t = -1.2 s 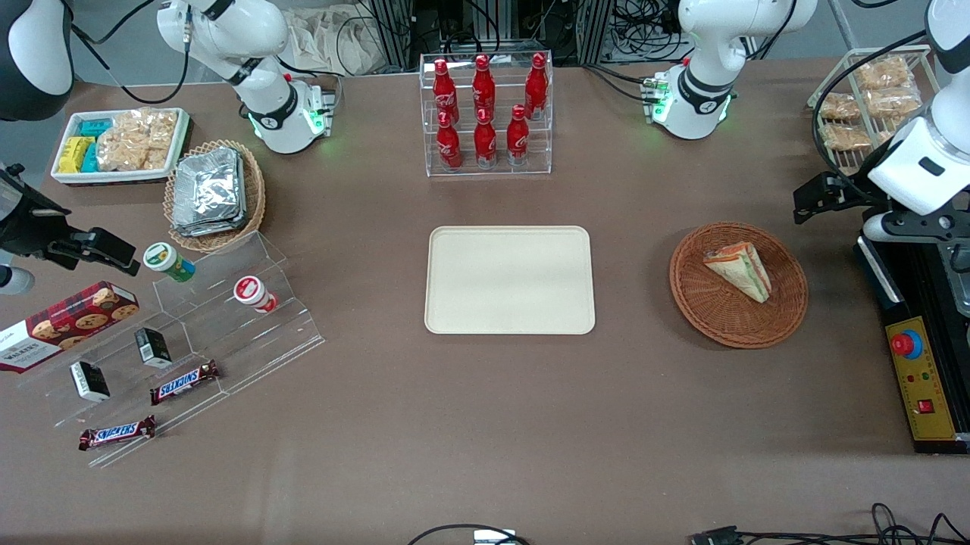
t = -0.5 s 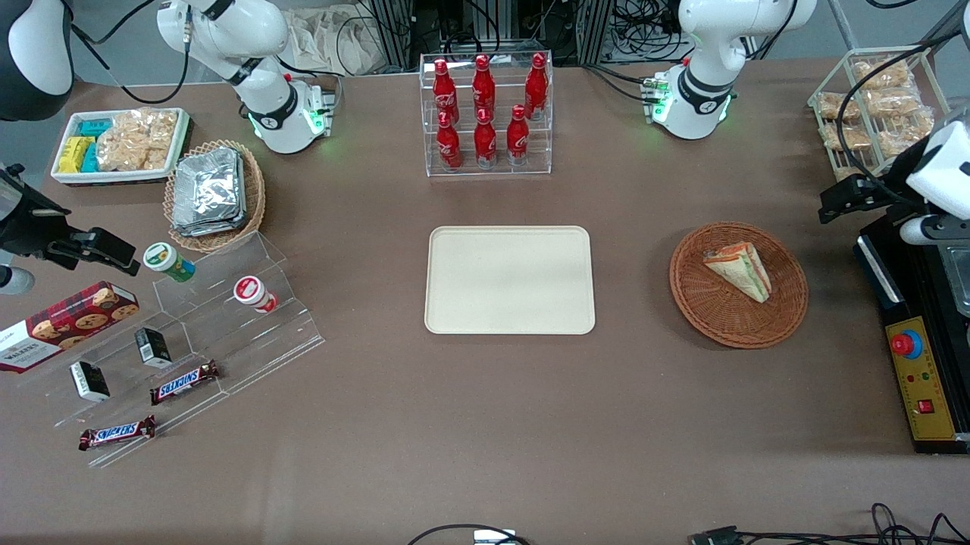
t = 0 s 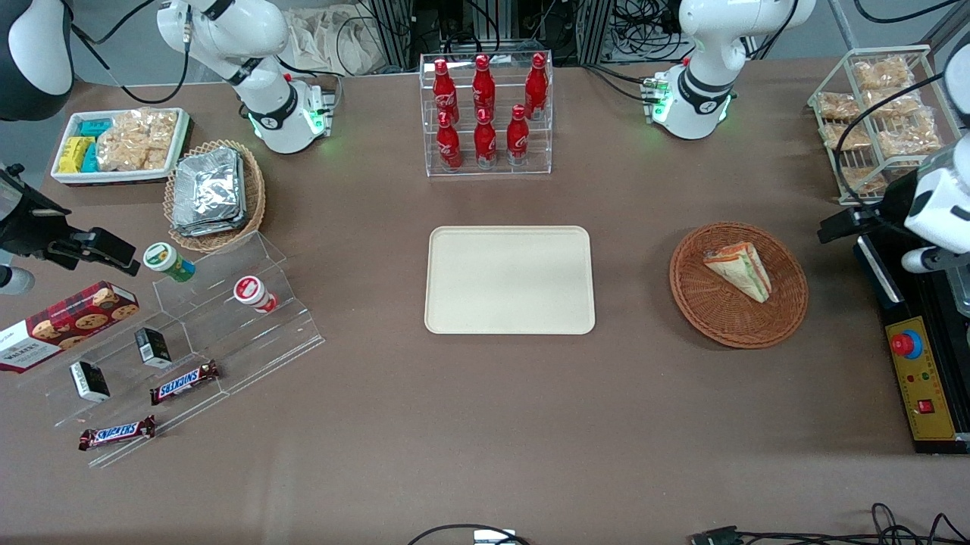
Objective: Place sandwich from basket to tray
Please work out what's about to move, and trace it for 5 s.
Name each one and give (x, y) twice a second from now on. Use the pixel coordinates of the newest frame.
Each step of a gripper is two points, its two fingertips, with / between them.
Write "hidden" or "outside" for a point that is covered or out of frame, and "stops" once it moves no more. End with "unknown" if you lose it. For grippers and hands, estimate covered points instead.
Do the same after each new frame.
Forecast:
wrapped triangular sandwich: (740, 269) (740, 269) (740, 269) (740, 269) (740, 269) (740, 269) (741, 269) (747, 270) (766, 271) (729, 273) (674, 275)
gripper: (822, 238)/(876, 227) (786, 255)/(827, 235) (767, 260)/(802, 237) (750, 262)/(781, 238) (742, 264)/(770, 240) (732, 270)/(758, 247) (730, 270)/(750, 252) (738, 267)/(744, 261) (755, 259)/(762, 255) (752, 259)/(762, 256) (682, 252)/(692, 252)

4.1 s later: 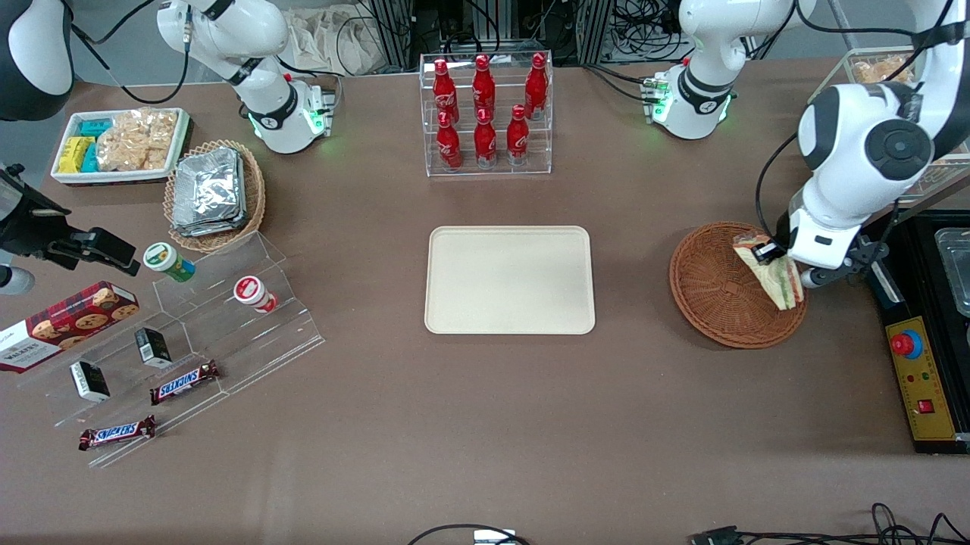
wrapped triangular sandwich: (771, 271) (716, 273) (661, 276) (605, 280) (564, 286) (554, 287) (556, 284) (556, 277) (556, 271) stops
gripper: (763, 260)/(771, 256) (737, 258)/(747, 256) (665, 249)/(675, 249) (599, 254)/(608, 255) (557, 262)/(565, 263) (549, 270)/(557, 271) (555, 265)/(562, 266) (552, 258)/(561, 259) (541, 256)/(575, 258) (555, 267)/(597, 264) (600, 288)/(646, 277)

